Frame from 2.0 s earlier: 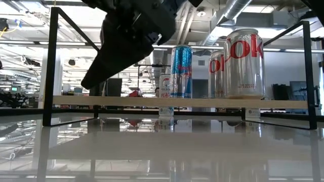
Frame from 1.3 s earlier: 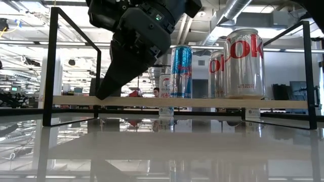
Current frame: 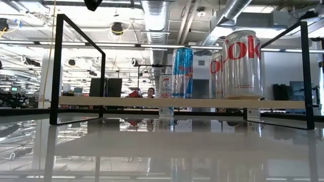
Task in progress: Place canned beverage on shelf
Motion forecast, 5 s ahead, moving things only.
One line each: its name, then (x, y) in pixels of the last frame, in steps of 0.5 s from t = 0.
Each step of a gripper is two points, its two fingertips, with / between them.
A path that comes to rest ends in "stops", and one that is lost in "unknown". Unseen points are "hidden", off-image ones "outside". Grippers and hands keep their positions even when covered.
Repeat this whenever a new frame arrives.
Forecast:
blue and silver Red Bull can: hidden hidden hidden hidden (94, 2) (94, 3) (94, 3) (94, 3) (93, 3) (95, 3) (129, 7)
robot's left gripper: outside outside outside outside outside (103, 5)/outside (103, 5)/outside (103, 4)/outside (100, 4)/outside (104, 6)/outside (110, 15)/outside

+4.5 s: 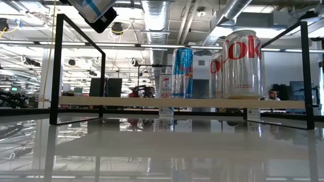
blue and silver Red Bull can: (95, 3) (129, 7) (193, 43) (192, 53) (193, 57) (194, 62) (194, 64) (194, 64) (194, 64) (194, 63) (192, 62)
robot's left gripper: (104, 6)/outside (110, 15)/outside (122, 27)/(116, 8) (119, 31)/(112, 14) (119, 31)/(112, 14) (119, 31)/(112, 14) (123, 26)/(116, 8) stops
robot's right gripper: outside outside (194, 31)/(197, 39) (193, 37)/(197, 46) (192, 34)/(196, 45) (187, 31)/(193, 45) (207, 3)/(196, 19) (201, 19)/(183, 28) (206, 38)/(186, 45) (202, 43)/(191, 49) (191, 41)/(194, 50)

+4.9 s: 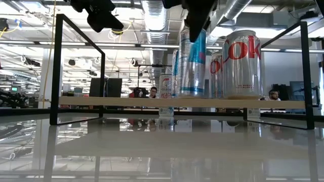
blue and silver Red Bull can: (192, 62) (190, 63) (189, 63) (187, 63) (187, 63) (185, 62) (186, 62) (195, 62) (199, 62) (202, 63) (204, 64)
robot's right gripper: (193, 41)/(194, 50) (185, 42)/(194, 51) (187, 43)/(195, 53) (194, 36)/(198, 49) (203, 35)/(195, 48) (197, 30)/(176, 40) (191, 29)/(172, 37) (191, 31)/(184, 40) (188, 37)/(185, 42) (198, 16)/(192, 24) (229, 3)/(229, 3)

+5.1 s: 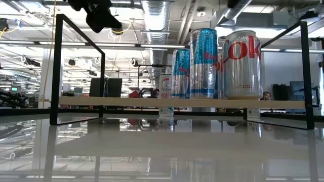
blue and silver Red Bull can: (204, 64) (204, 64) (202, 64) (201, 64) (200, 64) (199, 64) (199, 64) (199, 64) (197, 64) (193, 64) (190, 64)
robot's left gripper: (121, 25)/(112, 6) (124, 24)/(117, 6) (149, 35)/(147, 22) (161, 69)/(166, 67) (171, 79)/(172, 79) (178, 79)/(178, 79) (181, 76)/(181, 76) (180, 77)/(180, 77) (180, 77)/(180, 77) (180, 77)/(180, 77) (179, 80)/(179, 80)
robot's right gripper: (233, 10)/(232, 10) (226, 20)/(226, 20) (216, 31)/(216, 31) (217, 31)/(217, 31) (219, 32)/(218, 33) (215, 30)/(215, 31) (212, 29)/(211, 29) (215, 36)/(215, 36) (212, 36)/(211, 36) (206, 40)/(206, 40) (212, 40)/(211, 40)

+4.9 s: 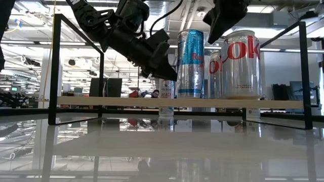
robot's left gripper: (180, 78)/(180, 78) (176, 81)/(176, 81) (169, 66)/(169, 66) (172, 62)/(172, 62) (175, 55)/(175, 55) (179, 47)/(179, 47) (175, 53)/(175, 53) (154, 17)/(154, 17) outside outside (121, 5)/outside
robot's right gripper: (210, 42)/(210, 42) (228, 22)/(227, 22) (238, 37)/(237, 37) (233, 41)/(233, 42) (228, 11)/(227, 11) (220, 18)/(219, 19) (221, 29)/(221, 29) (223, 39)/(223, 39) (239, 42)/(240, 42) (247, 63)/(252, 63) (244, 69)/(258, 69)

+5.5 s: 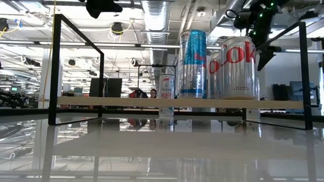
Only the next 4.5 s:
white Celsius can: (252, 96) (252, 96) (251, 96) (247, 95) hidden (201, 24) (177, 18) (157, 27) (150, 54) (148, 68)
robot's left gripper: (123, 9)/outside (122, 10)/(120, 0) (123, 16)/(120, 6) (122, 17)/(120, 7) (124, 13)/(122, 3) (124, 13)/(122, 3) (124, 13)/(122, 3) (119, 19)/(117, 10) (117, 22)/(115, 14) (116, 23)/(114, 15)
robot's right gripper: (241, 70)/(257, 70) (241, 79)/(256, 79) (242, 79)/(255, 79) (239, 77)/(250, 77) (225, 50)/(235, 53) (204, 0)/(211, 11) outside outside/(168, 8) (147, 21)/(155, 32) (145, 39)/(154, 47)

